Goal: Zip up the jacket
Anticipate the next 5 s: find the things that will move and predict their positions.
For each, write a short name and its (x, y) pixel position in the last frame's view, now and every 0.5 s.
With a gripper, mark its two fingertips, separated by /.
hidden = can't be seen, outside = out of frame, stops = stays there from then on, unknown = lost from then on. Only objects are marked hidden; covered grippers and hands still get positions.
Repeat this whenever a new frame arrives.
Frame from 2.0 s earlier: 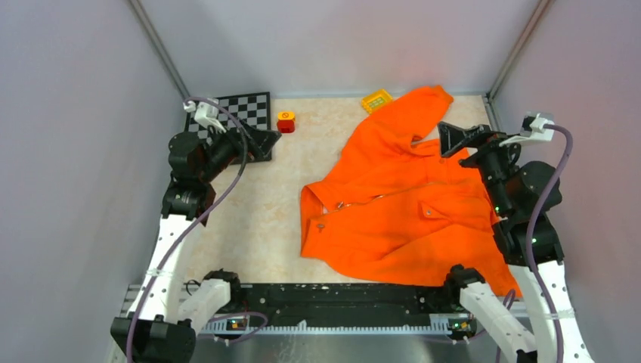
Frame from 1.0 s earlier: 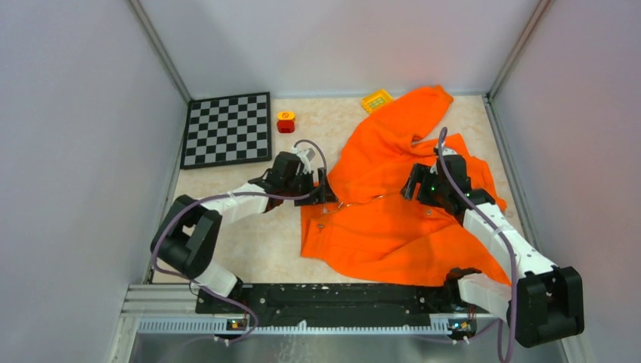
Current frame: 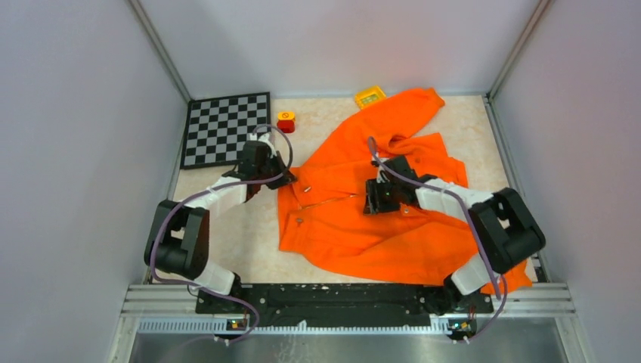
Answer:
robot's left gripper: (295, 179)/(295, 179) (285, 181)/(296, 176) (308, 123)/(328, 122) (330, 145)/(350, 149) (327, 145)/(348, 150) (327, 146)/(348, 152) (328, 147)/(348, 152) (328, 147)/(348, 153) (327, 147)/(347, 153) (333, 153)/(351, 160) (352, 162)/(369, 165)
robot's right gripper: (365, 212)/(375, 211) (389, 176)/(400, 178) (442, 174)/(455, 182) (451, 189)/(451, 189) (462, 223)/(462, 223) (458, 237)/(461, 240) (450, 179)/(466, 193) (449, 182)/(464, 195) (447, 177)/(447, 177) (438, 155)/(438, 155) (410, 134)/(420, 139)

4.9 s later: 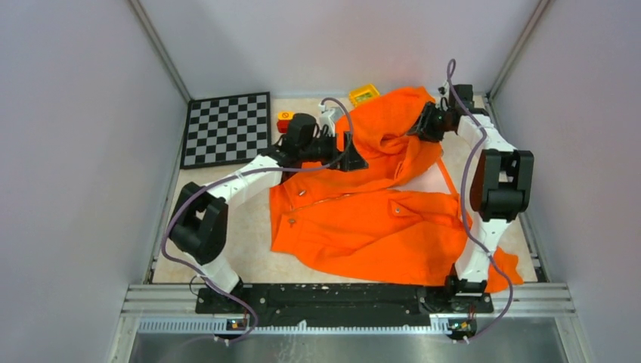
robot's left gripper: (351, 162)/(368, 165) (360, 159)/(376, 160) (367, 175)/(384, 180) (360, 175)/(378, 185) (362, 175)/(379, 186) (361, 175)/(379, 186) (378, 168)/(393, 176) (396, 166)/(409, 178) (410, 169)/(413, 170) (392, 174)/(394, 173) (393, 175)/(396, 174)
robot's right gripper: (409, 134)/(416, 138) (437, 144)/(446, 153) (441, 150)/(448, 159) (474, 154)/(480, 162) (460, 172)/(464, 179) (440, 168)/(441, 170) (419, 157)/(419, 157) (409, 164)/(409, 164) (410, 161)/(410, 161) (409, 153)/(415, 160) (401, 167)/(402, 170)

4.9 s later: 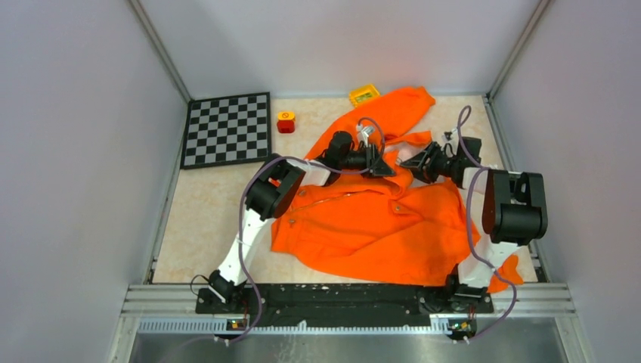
robot's left gripper: (393, 175)/(396, 174) (381, 173)/(390, 168) (370, 156)/(382, 154) (388, 155)/(399, 159) (382, 170)/(387, 172) (388, 165)/(388, 165) (391, 158)/(391, 158) (391, 158)/(391, 158) (391, 159)/(391, 159) (391, 158)/(391, 158) (393, 166)/(393, 166)
robot's right gripper: (400, 165)/(404, 171) (398, 173)/(398, 173) (395, 181)/(395, 181) (395, 184)/(395, 184) (396, 185)/(396, 185) (402, 185)/(405, 186) (402, 162)/(411, 165) (392, 161)/(398, 162) (390, 162)/(393, 163) (390, 164)/(391, 165) (388, 112)/(389, 116)

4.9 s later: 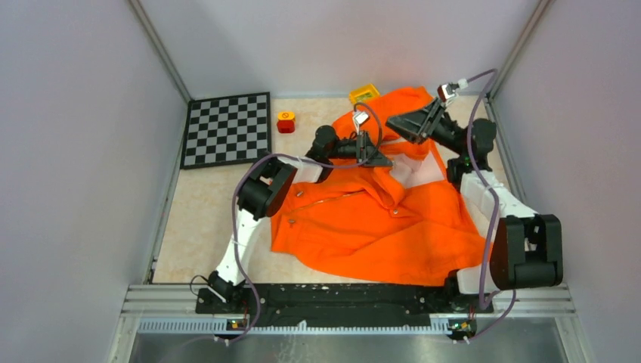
robot's right gripper: (387, 119)/(386, 122) (402, 155)/(406, 160) (398, 159)/(401, 160) (394, 162)/(395, 161) (394, 164)/(395, 164) (429, 150)/(439, 157) (438, 199)/(446, 208) (442, 178)/(456, 187) (435, 180)/(443, 187) (433, 178)/(433, 178) (407, 174)/(407, 174)

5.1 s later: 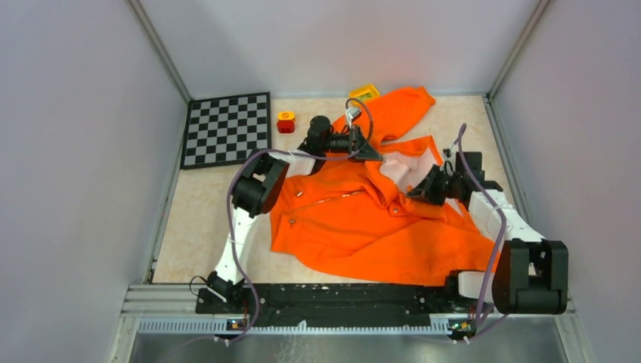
robot's right gripper: (408, 195)/(408, 195) (432, 221)/(432, 221) (396, 181)/(396, 181) (375, 198)/(375, 198) (378, 203)/(379, 204) (378, 194)/(384, 194) (373, 196)/(380, 194) (368, 197)/(375, 193) (368, 199)/(373, 196) (371, 199)/(371, 199) (387, 182)/(387, 182)

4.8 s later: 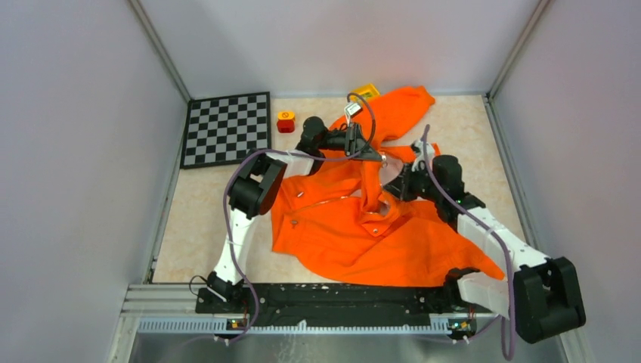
robot's left gripper: (382, 159)/(382, 159) (386, 169)/(386, 169) (384, 173)/(384, 173) (382, 179)/(382, 179) (383, 177)/(383, 177) (384, 179)/(384, 179) (383, 179)/(383, 179) (398, 169)/(398, 169) (387, 186)/(387, 186) (385, 177)/(385, 177) (384, 167)/(384, 167)
robot's right gripper: (384, 187)/(384, 187) (398, 167)/(398, 167) (393, 170)/(393, 170) (395, 170)/(395, 170) (394, 171)/(394, 171) (393, 170)/(393, 170) (395, 171)/(395, 171) (394, 172)/(394, 172) (387, 177)/(387, 177) (391, 175)/(391, 175) (395, 175)/(395, 175)

